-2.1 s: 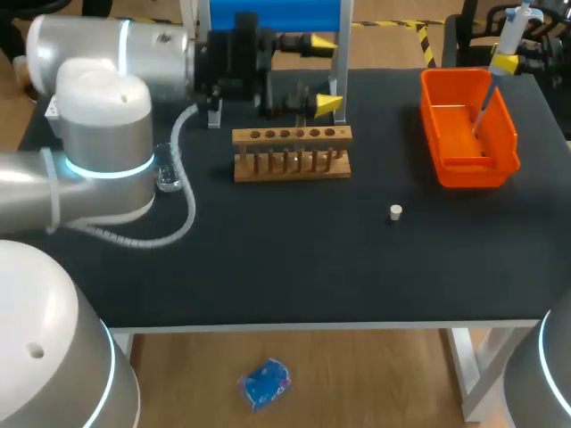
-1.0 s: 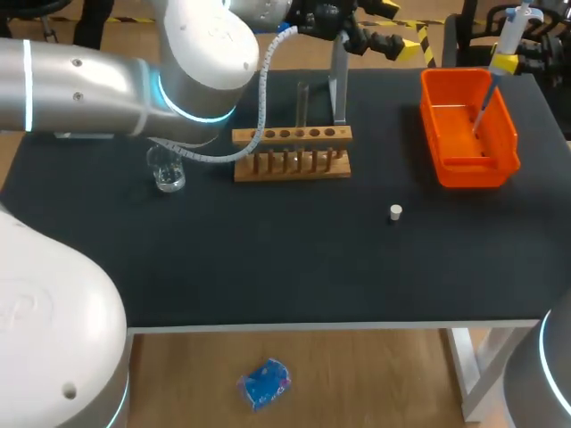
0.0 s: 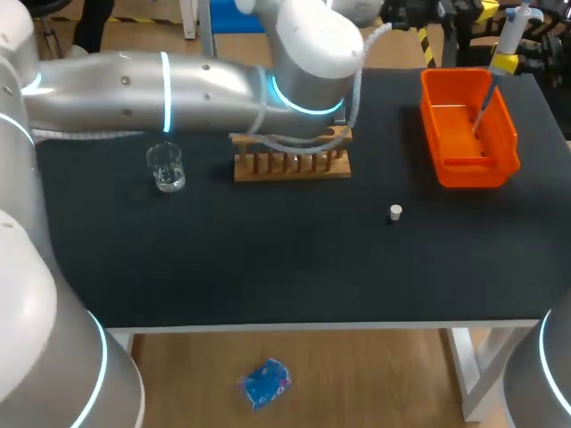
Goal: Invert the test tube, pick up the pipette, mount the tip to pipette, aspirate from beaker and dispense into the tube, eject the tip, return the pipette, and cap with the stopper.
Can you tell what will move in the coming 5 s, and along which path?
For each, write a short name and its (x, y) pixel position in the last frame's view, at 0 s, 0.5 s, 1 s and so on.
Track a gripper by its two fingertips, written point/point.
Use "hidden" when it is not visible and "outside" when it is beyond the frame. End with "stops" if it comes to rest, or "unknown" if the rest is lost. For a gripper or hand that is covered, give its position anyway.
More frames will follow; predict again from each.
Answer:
clear pipette tip: (478, 121) (478, 121) (478, 121) (478, 121) (478, 122) (479, 123) (480, 124) hidden (447, 140) stops
robot's left gripper: (498, 6)/(498, 6) (510, 8)/(510, 8) (511, 3)/(511, 3) outside outside (514, 5)/(514, 5) (512, 8)/(512, 8) (511, 14)/(511, 14) outside outside/(507, 15) (436, 36)/(462, 66)

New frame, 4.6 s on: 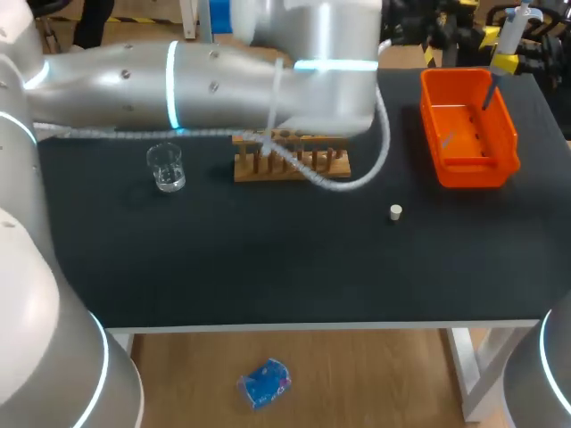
white and blue pipette: (507, 50) (506, 51) (506, 53) (475, 71) (443, 89) (412, 107) (369, 129) (342, 130) (329, 131) (324, 129) (322, 130)
robot's left gripper: (481, 8)/(498, 29) (430, 37)/(456, 68) (427, 47)/(451, 80) (371, 72)/(395, 106) (338, 85)/(360, 118) (331, 89)/(353, 124) (321, 97)/(338, 132) (323, 98)/(342, 133) (325, 97)/(344, 133) (322, 102)/(340, 138) (323, 105)/(340, 138)
robot's right gripper: (491, 58)/(490, 49) (491, 58)/(490, 49) (490, 62)/(488, 53) (446, 96)/(442, 86) (407, 110)/(403, 100) (398, 122)/(393, 112) (355, 145)/(350, 135) (329, 147)/(323, 137) (318, 149)/(312, 139) (312, 149)/(306, 139) (311, 151)/(304, 142)

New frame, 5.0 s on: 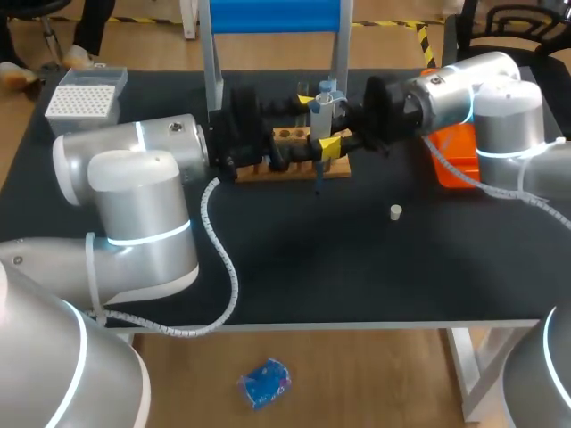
white and blue pipette: (322, 130) (313, 125) (303, 119) (294, 114) (255, 84) (255, 78) (235, 60) (230, 50) (225, 40) (225, 37) (226, 33)
robot's left gripper: (323, 105)/(340, 138) (329, 117)/(334, 127) (329, 115)/(333, 125) (298, 95)/(305, 104) (258, 62)/(267, 70) (257, 61)/(266, 68) (235, 39)/(246, 43) (229, 31)/(240, 33) (221, 23)/(232, 24) (214, 19)/(226, 20) (215, 12)/(227, 13)
robot's right gripper: (311, 151)/(304, 142) (313, 153)/(306, 145) (315, 154)/(304, 140) (336, 149)/(316, 119) (364, 114)/(351, 79) (363, 113)/(354, 79) (344, 88)/(349, 62) (319, 65)/(330, 42) (292, 52)/(304, 31) (278, 48)/(293, 27) (278, 48)/(293, 27)

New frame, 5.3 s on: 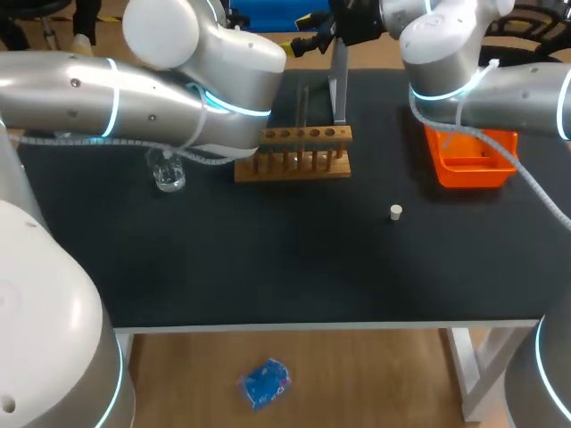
robot's left gripper: (217, 10)/(228, 12) (217, 8)/(228, 10) (218, 8)/(229, 10) (220, 13)/(231, 15) (221, 16)/(232, 18) (224, 18)/(236, 20) (220, 20)/(241, 23) (213, 26)/(254, 32) (226, 44)/(265, 62) (252, 63)/(281, 93) (261, 67)/(279, 103)
robot's right gripper: (278, 48)/(293, 27) (278, 48)/(293, 27) (278, 48)/(293, 27) (278, 48)/(293, 27) (278, 48)/(293, 27) (278, 48)/(293, 27) (278, 48)/(293, 27) (278, 48)/(293, 27) (287, 48)/(297, 26) (324, 72)/(329, 44) (345, 81)/(350, 51)

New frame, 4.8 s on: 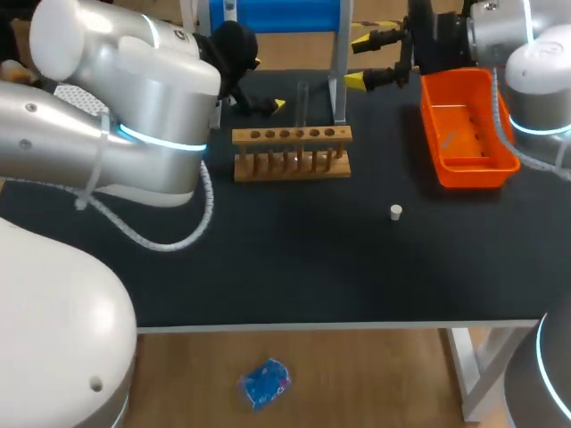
robot's left gripper: (260, 66)/(281, 102) (261, 67)/(277, 103) (269, 63)/(280, 93) (269, 62)/(279, 89) (276, 70)/(287, 97) (281, 75)/(291, 100) stops
robot's right gripper: (342, 80)/(348, 51) (345, 82)/(351, 53) (375, 115)/(378, 86) (394, 146)/(397, 116) (404, 159)/(406, 128) (404, 159)/(406, 128) (404, 159)/(406, 128) (408, 185)/(412, 155) (411, 208)/(418, 178) (406, 215)/(413, 185) (401, 222)/(407, 204)

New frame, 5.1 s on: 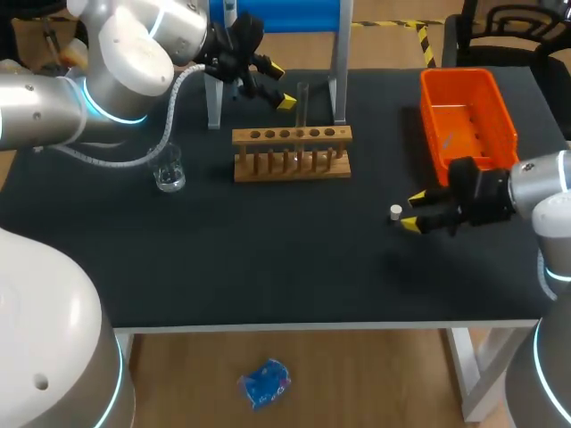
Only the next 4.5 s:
small white stopper: (395, 212) (395, 212) (395, 212) (395, 212) (395, 212) (395, 212) (392, 197) (385, 154) (357, 100) (340, 83)
robot's right gripper: (401, 223)/(407, 206) (397, 220)/(402, 206) (391, 216)/(396, 203) (387, 214)/(392, 202) (388, 215)/(392, 204) (389, 214)/(391, 207) (387, 204)/(389, 199) (382, 155)/(383, 149) (354, 98)/(353, 92) (332, 82)/(331, 76)

